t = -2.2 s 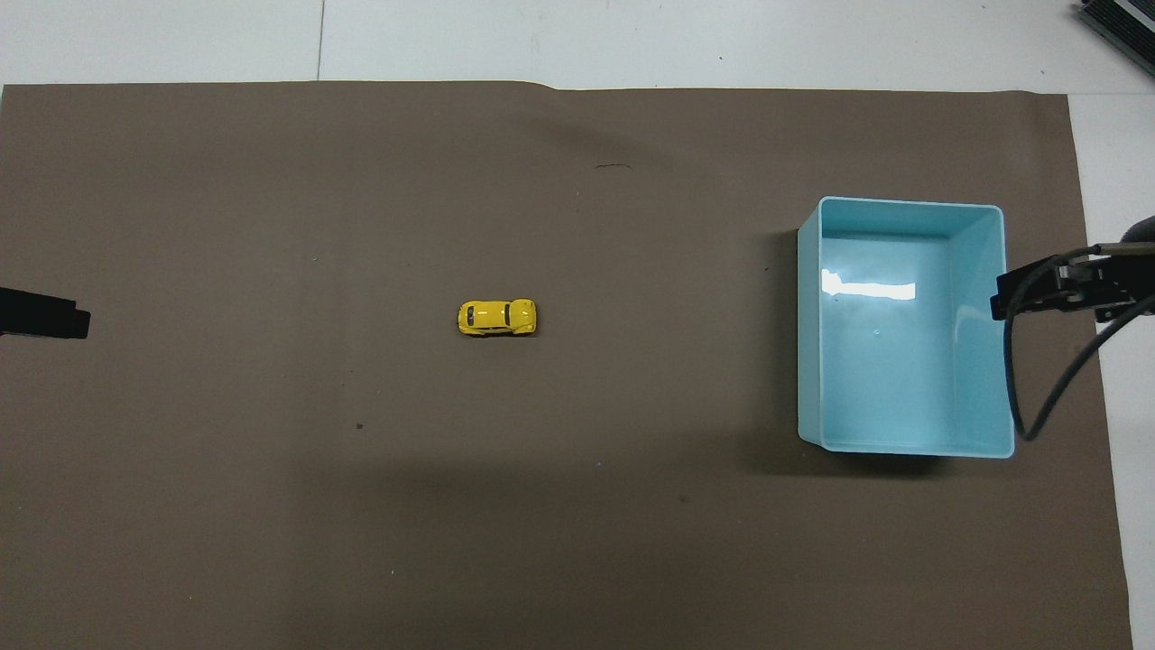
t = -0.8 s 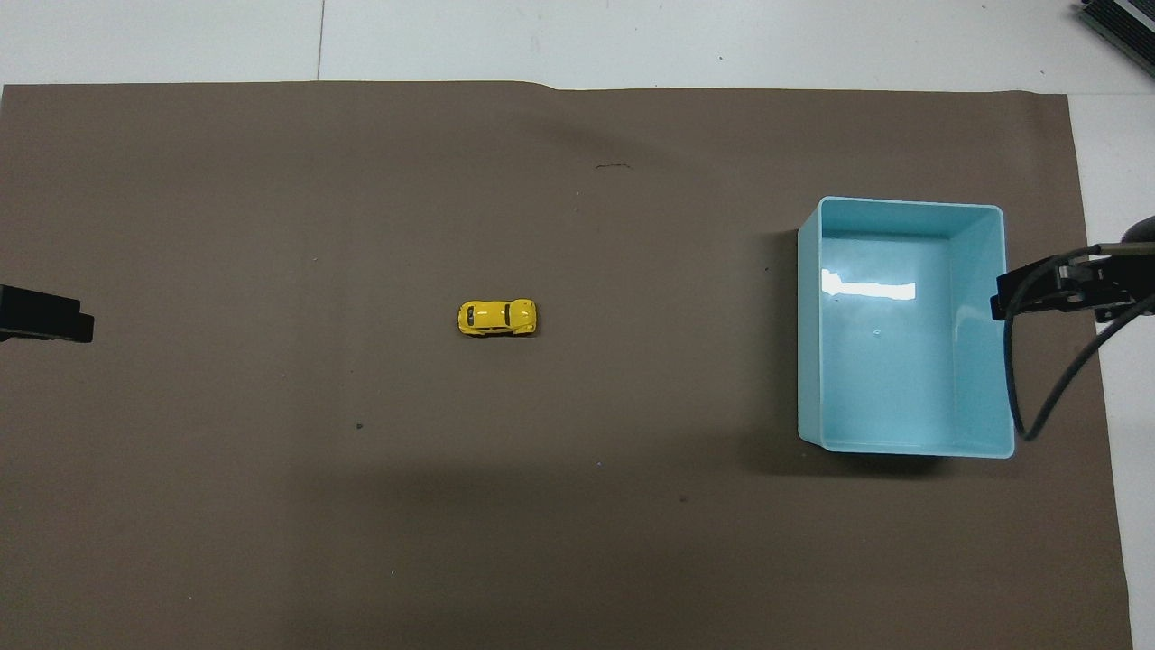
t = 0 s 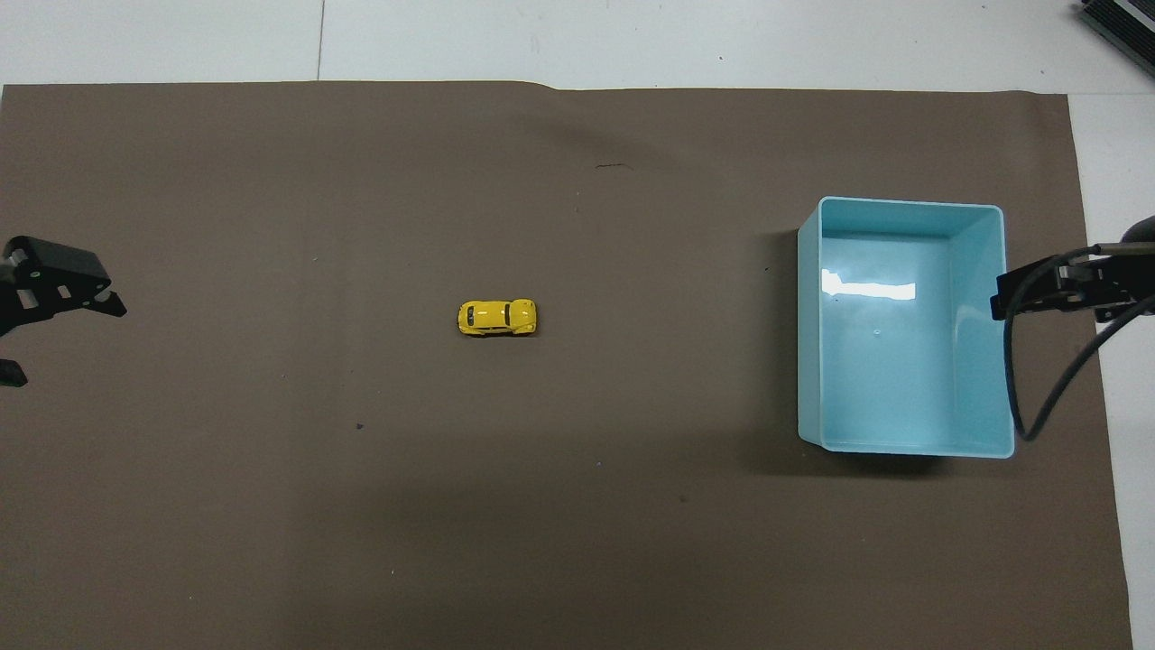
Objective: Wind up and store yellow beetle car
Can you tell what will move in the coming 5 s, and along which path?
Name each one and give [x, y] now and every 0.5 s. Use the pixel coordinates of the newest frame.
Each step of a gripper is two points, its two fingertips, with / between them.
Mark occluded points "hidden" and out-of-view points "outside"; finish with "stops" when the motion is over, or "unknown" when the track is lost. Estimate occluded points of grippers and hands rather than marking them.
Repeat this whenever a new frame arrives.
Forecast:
robot's left gripper: [107, 306]/[11, 369] [109, 289]/[49, 386] [100, 267]/[86, 373] [243, 251]/[244, 346] [373, 250]/[385, 336] [481, 284]/[493, 357] [511, 320]/[521, 388] [480, 293]/[495, 359] [482, 295]/[495, 356] [486, 299]/[497, 345] [489, 304]/[494, 333]

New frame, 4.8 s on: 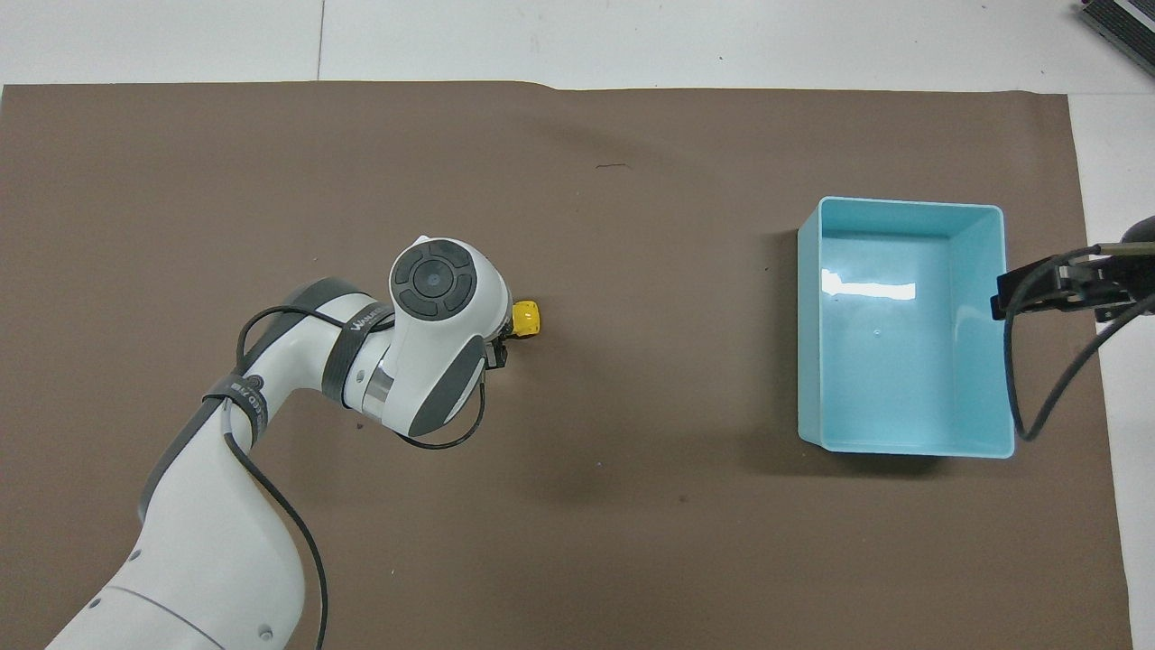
yellow beetle toy car: [502, 320] [479, 312] [419, 299] [414, 297] [454, 293] [586, 291] [722, 288] [756, 287] stops
robot's left gripper: [490, 305]/[495, 334] [466, 297]/[471, 325] [403, 283]/[407, 312] [390, 280]/[394, 310] [367, 242]/[377, 307] [361, 226]/[372, 293] [361, 196]/[357, 267] [298, 165]/[260, 234] [248, 201]/[168, 238] [167, 261]/[66, 265] [125, 293]/[8, 292]
robot's right gripper: [1099, 310]/[1000, 308] [1099, 310]/[1000, 308] [1099, 310]/[1000, 308] [1099, 310]/[1000, 308] [1099, 310]/[1000, 308] [1099, 310]/[1000, 308] [1099, 310]/[1000, 308] [1099, 310]/[1001, 308] [1101, 310]/[1003, 308] [1081, 318]/[983, 306] [1019, 334]/[921, 312]

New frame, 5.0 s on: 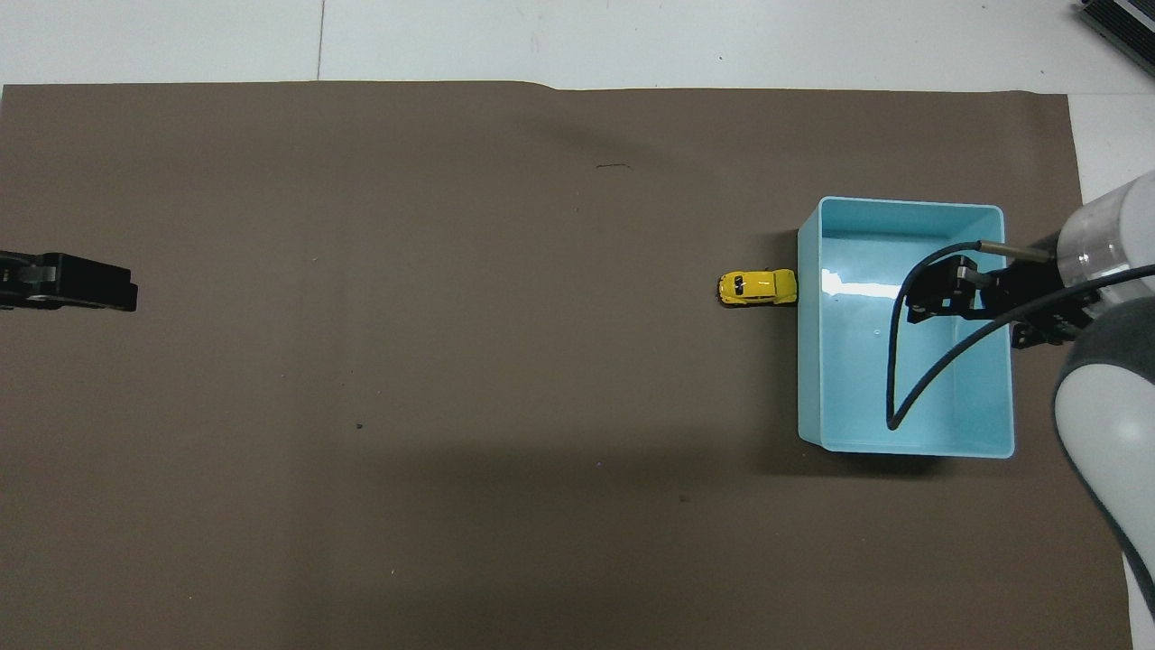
robot's right gripper: [1015, 335]/[917, 312] [965, 349]/[869, 315] [925, 373]/[841, 313] [903, 389]/[838, 309] [855, 392]/[810, 306] [801, 393]/[769, 312] [766, 394]/[744, 320] [780, 369]/[762, 300] [782, 351]/[764, 285] [773, 328]/[757, 266] [779, 306]/[767, 245]

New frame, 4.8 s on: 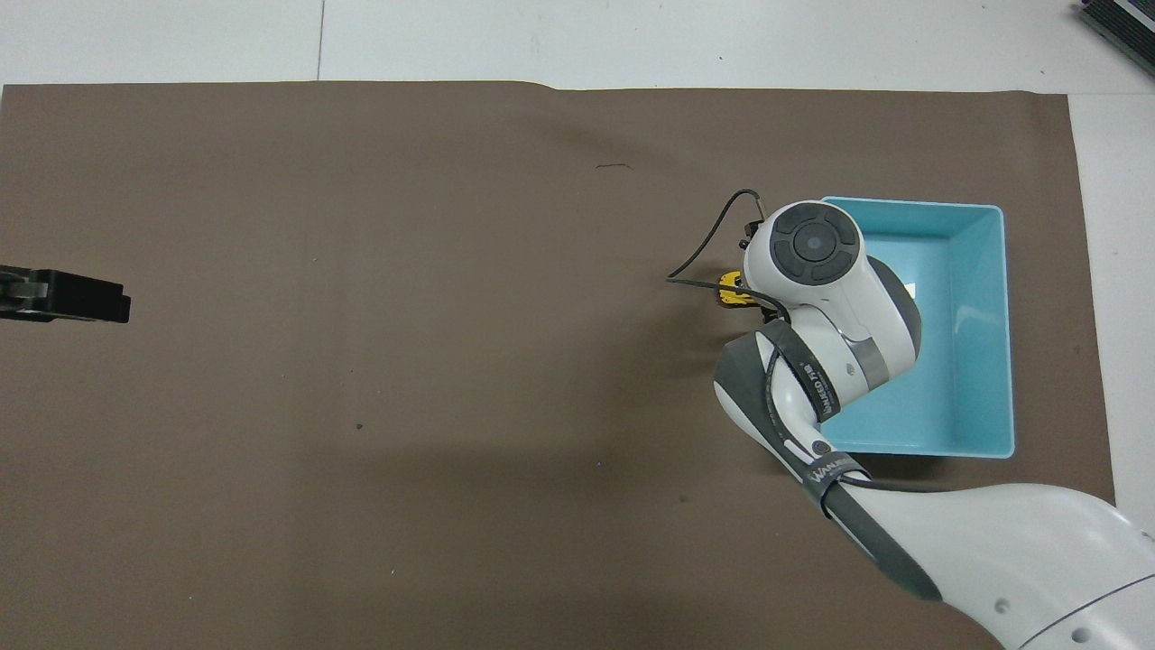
yellow beetle toy car: [758, 287] [758, 287] [755, 284] [749, 282] [730, 285] [727, 283] [764, 285] [805, 296] [859, 295] [919, 298] [975, 311]
robot's right gripper: [772, 314]/[758, 253] [775, 308]/[764, 248] [769, 303]/[759, 246] [757, 292]/[753, 263] [735, 299]/[728, 270] [723, 295]/[715, 264] [778, 299]/[762, 267] [824, 302]/[797, 276] [871, 296]/[838, 276] [937, 294]/[901, 283] [997, 307]/[960, 301]

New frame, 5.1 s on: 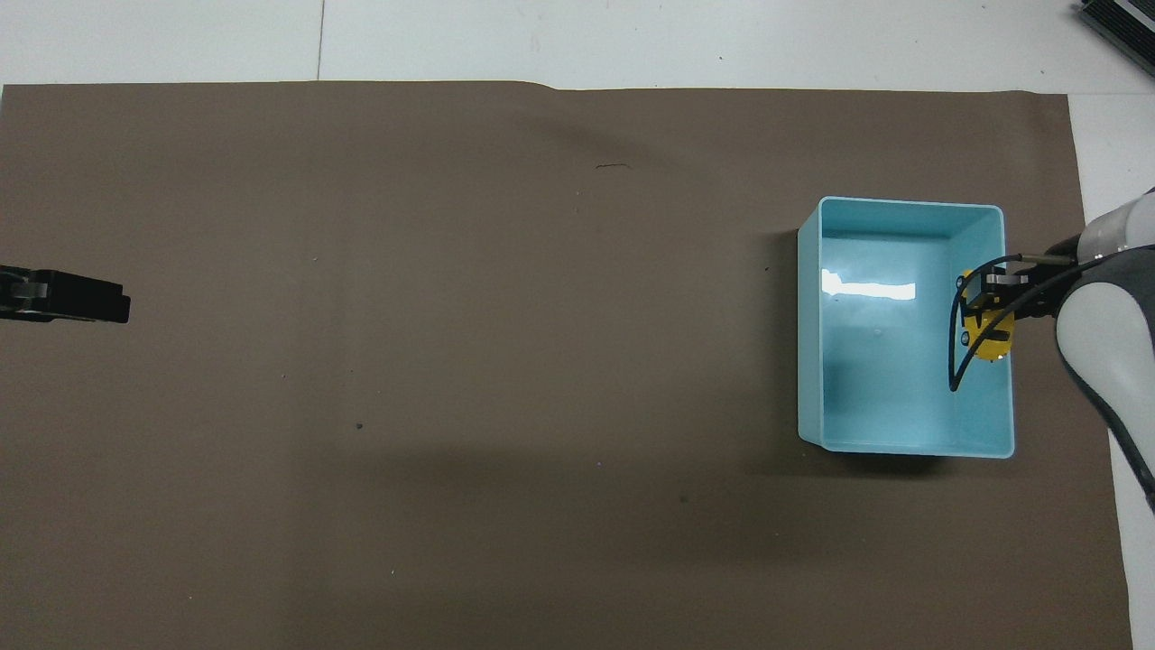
yellow beetle toy car: [987, 314] [969, 329] [942, 333] [912, 336] [888, 345] [865, 353] [855, 358] stops
robot's left gripper: [115, 308]/outside [115, 308]/outside [115, 308]/outside [115, 308]/outside [115, 308]/outside [115, 308]/outside [115, 308]/outside [115, 308]/outside [115, 308]/outside [115, 308]/outside [45, 310]/outside
robot's right gripper: [1005, 311]/[968, 307] [986, 326]/[951, 322] [963, 331]/[930, 329] [927, 333]/[897, 330] [902, 344]/[873, 342] [909, 343]/[852, 340] [968, 315]/[898, 318] [1005, 316]/[925, 309] [972, 315]/[885, 303] [1035, 316]/[939, 306] [1049, 318]/[952, 306]

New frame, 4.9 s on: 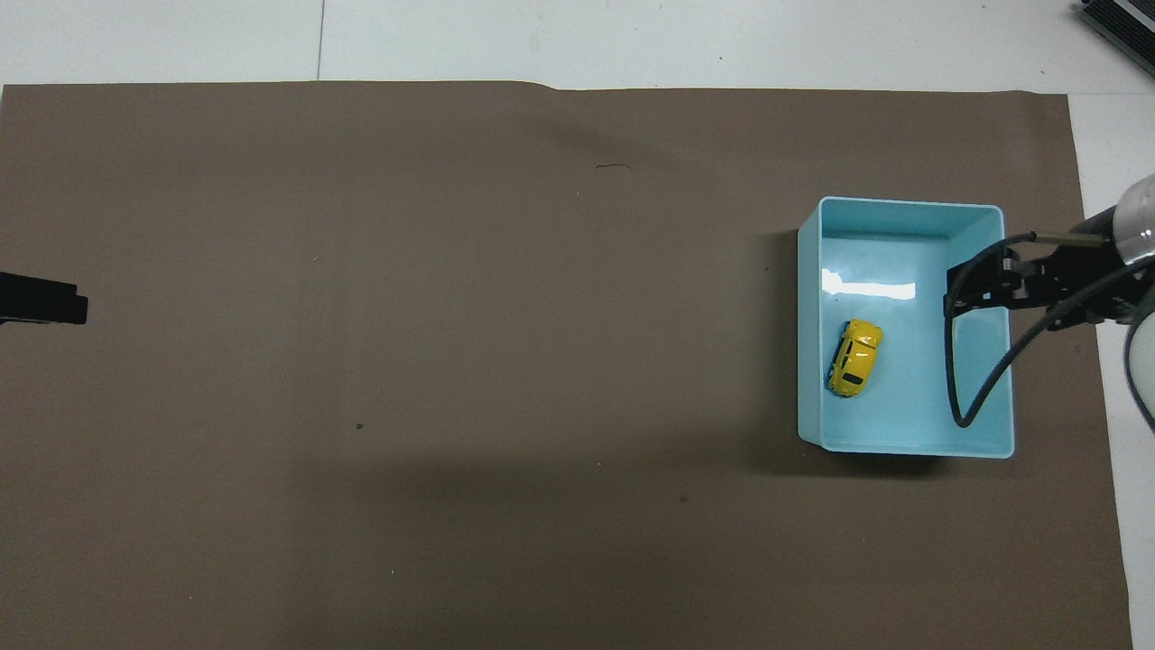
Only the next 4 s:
robot's left gripper: [78, 308]/outside [16, 314]/outside [20, 315]/outside [18, 315]/outside [18, 315]/outside [18, 316]/outside [18, 316]/outside [33, 352]/outside [27, 365]/outside

